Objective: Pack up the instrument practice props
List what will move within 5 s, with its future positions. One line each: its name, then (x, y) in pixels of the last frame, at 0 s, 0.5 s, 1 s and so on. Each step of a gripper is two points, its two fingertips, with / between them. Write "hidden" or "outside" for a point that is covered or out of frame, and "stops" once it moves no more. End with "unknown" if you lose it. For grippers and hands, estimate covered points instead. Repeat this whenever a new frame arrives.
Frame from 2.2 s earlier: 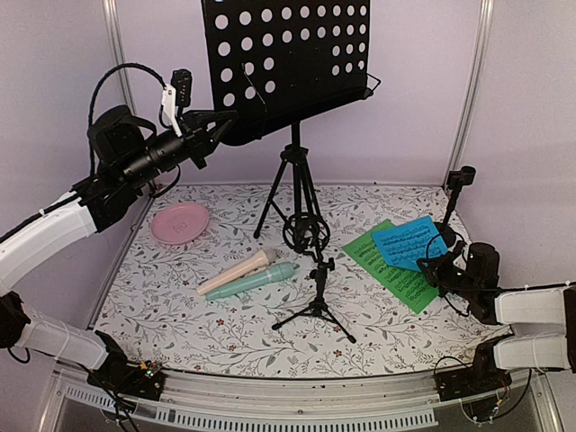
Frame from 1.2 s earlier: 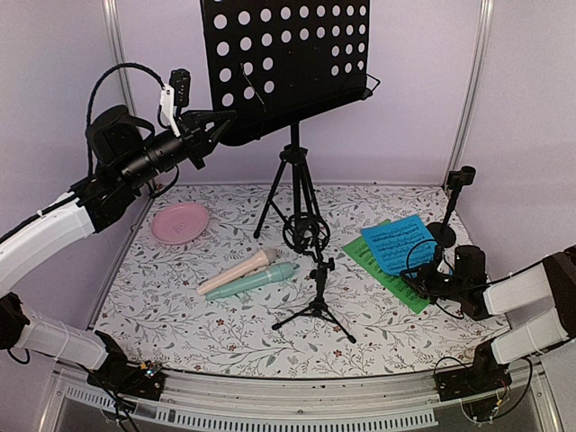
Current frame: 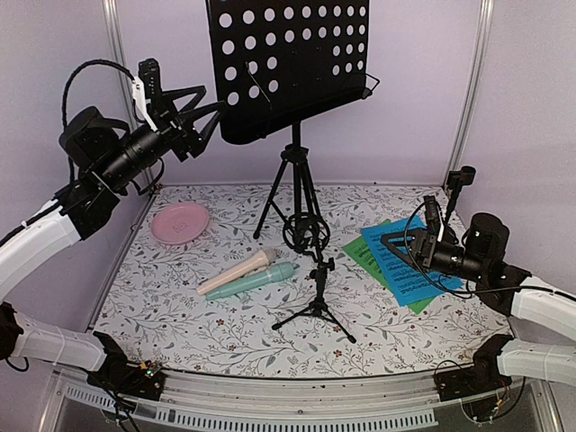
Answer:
black perforated music stand: (293, 101) (293, 101) (293, 101) (293, 101) (293, 101) (293, 101) (293, 101) (293, 101) (295, 102) (299, 104) (308, 104)
robot's left gripper: (206, 90)/(225, 105) (213, 94)/(225, 104) (222, 100)/(231, 108) (214, 94)/(221, 101) (209, 92)/(217, 98) stops
robot's right gripper: (382, 239)/(388, 247) (351, 207)/(365, 200) (305, 186)/(329, 172) (286, 150)/(314, 136) (293, 137)/(313, 131) (286, 128)/(301, 121) (284, 124)/(298, 118) (288, 119)/(294, 116) (288, 120)/(294, 117) (293, 123)/(299, 119) (301, 120)/(307, 117)

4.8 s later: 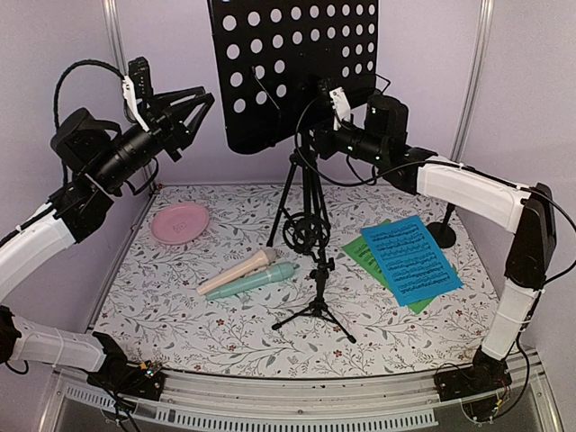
black perforated music stand: (302, 106) (319, 101) (331, 92) (339, 87) (344, 84) (345, 82) (339, 81) (335, 86) (329, 90) (314, 93) (304, 109)
robot's left gripper: (205, 91)/(213, 97) (210, 94)/(218, 101) (217, 99)/(225, 106) (229, 105)/(244, 116) (230, 167)/(254, 186) (254, 199)/(272, 218) (267, 202)/(273, 210) (274, 220)/(276, 223) (271, 222)/(273, 225) (263, 222)/(266, 226) (251, 221)/(262, 230)
robot's right gripper: (298, 123)/(304, 119) (317, 106)/(323, 103) (330, 75)/(337, 73) (343, 29)/(351, 27) (354, 11)/(361, 10) (352, 10)/(359, 9) (353, 3)/(358, 4) (350, 7)/(356, 7) (341, 15)/(347, 14) (319, 36)/(324, 33) (302, 53)/(307, 50)

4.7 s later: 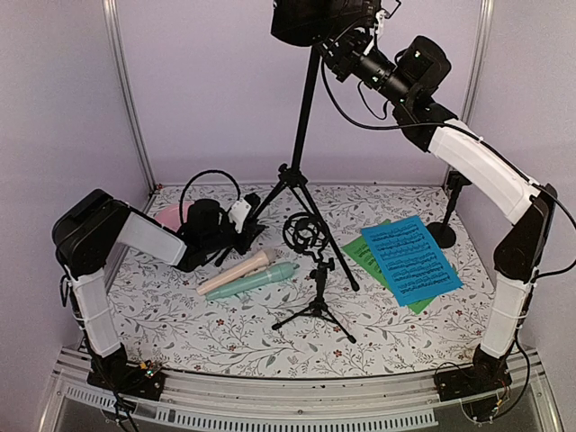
black perforated music stand: (307, 95) (301, 121) (301, 129) (301, 132) (301, 134) (298, 135) (295, 132) (291, 123) (288, 114) (290, 112) (295, 113)
robot's left gripper: (260, 223)/(266, 229) (255, 227)/(270, 241) (255, 227)/(272, 243) (262, 214)/(276, 230) (279, 217)/(286, 227) (281, 219)/(282, 221) (272, 214)/(273, 216) (270, 192)/(272, 194) (270, 167)/(273, 169) (274, 167)/(276, 169) (281, 164)/(283, 168)
robot's right gripper: (308, 41)/(313, 38) (293, 87)/(298, 83) (292, 110)/(296, 107) (292, 114)/(296, 110) (291, 114)/(296, 111) (292, 115)/(296, 111) (286, 114)/(290, 110) (284, 116)/(288, 114) (278, 109)/(283, 107) (282, 112)/(287, 110) (283, 130)/(288, 128)

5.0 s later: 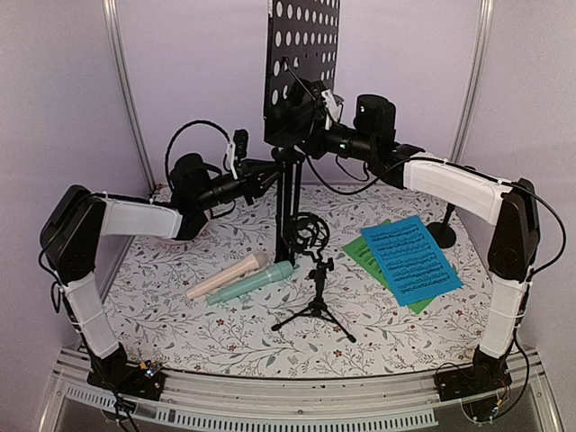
black perforated music stand: (295, 113) (298, 112) (299, 113) (299, 113) (300, 113) (302, 110) (304, 107) (305, 107) (308, 106) (312, 104) (321, 102)
mint green toy microphone: (253, 282) (253, 282) (253, 282) (253, 282) (253, 282) (253, 283) (254, 286) (255, 286) (254, 293) (255, 302) (257, 312)
small black microphone tripod: (314, 274) (314, 274) (314, 274) (314, 274) (314, 274) (316, 274) (320, 274) (328, 277) stops
robot's left gripper: (281, 165)/(284, 169) (282, 162)/(290, 174) (284, 169)/(293, 185) (276, 182)/(293, 203) (290, 186)/(306, 209) (292, 181)/(313, 195) (290, 181)/(307, 190) (286, 184)/(314, 201) (287, 194)/(308, 203) (289, 195)/(305, 201) (292, 193)/(307, 201)
robot's right gripper: (283, 132)/(287, 129) (285, 132)/(290, 129) (286, 132)/(290, 130) (286, 133)/(290, 130) (286, 133)/(291, 130) (290, 131)/(296, 129) (292, 130)/(298, 129) (293, 130)/(299, 129) (294, 130)/(300, 129) (296, 129)/(302, 128) (305, 125)/(313, 124)

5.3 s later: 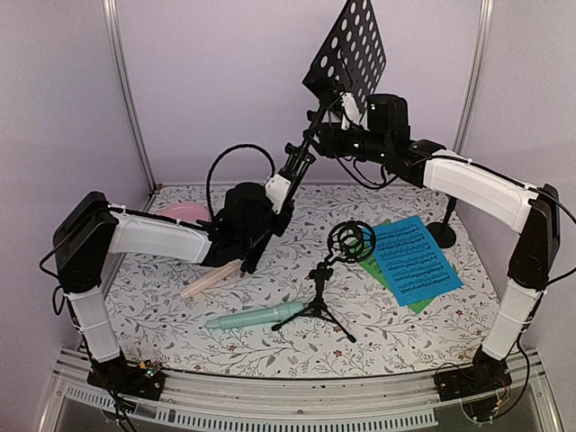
black perforated music stand: (326, 103) (334, 119) (340, 119) (357, 115) (347, 173) (342, 181) (345, 193) (343, 204) (339, 220) stops
blue sheet music: (410, 260) (410, 260) (410, 260) (410, 260) (410, 260) (416, 264) (427, 274) (431, 282) (437, 291) stops
green sheet music: (400, 265) (400, 265) (400, 265) (400, 265) (400, 265) (405, 269) (416, 281) (421, 291) (429, 302) stops
peach toy microphone: (219, 273) (203, 261) (196, 255) (191, 251) stops
robot's left gripper: (279, 193)/(293, 203) (274, 200)/(287, 211) (270, 189)/(281, 201) (279, 181)/(288, 193) (283, 215)/(290, 224) (278, 224)/(284, 227) (282, 233)/(288, 233) (280, 245)/(285, 244) (278, 266)/(283, 266) (271, 260)/(282, 264) (254, 219)/(278, 230)
robot's right gripper: (303, 135)/(315, 134) (303, 148)/(316, 147) (304, 146)/(317, 145) (313, 140)/(327, 140) (356, 69)/(366, 68) (350, 79)/(361, 78) stops

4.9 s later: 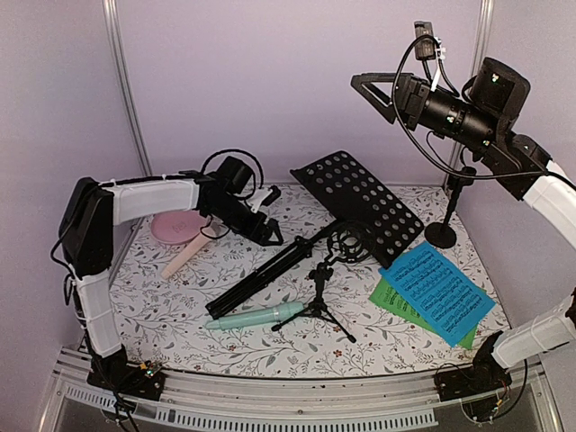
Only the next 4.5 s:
robot's left gripper: (262, 234)/(282, 243) (197, 183)/(230, 196) (130, 207)/(164, 207) (126, 229)/(158, 229) (126, 224)/(157, 223) stops
robot's right gripper: (353, 80)/(362, 78) (355, 81)/(374, 78) (360, 125)/(390, 114) (408, 195)/(442, 189) (424, 209)/(458, 208) (428, 211)/(459, 210) (429, 205)/(460, 203) (438, 208)/(470, 208) (440, 220)/(470, 221) (436, 220)/(465, 218)

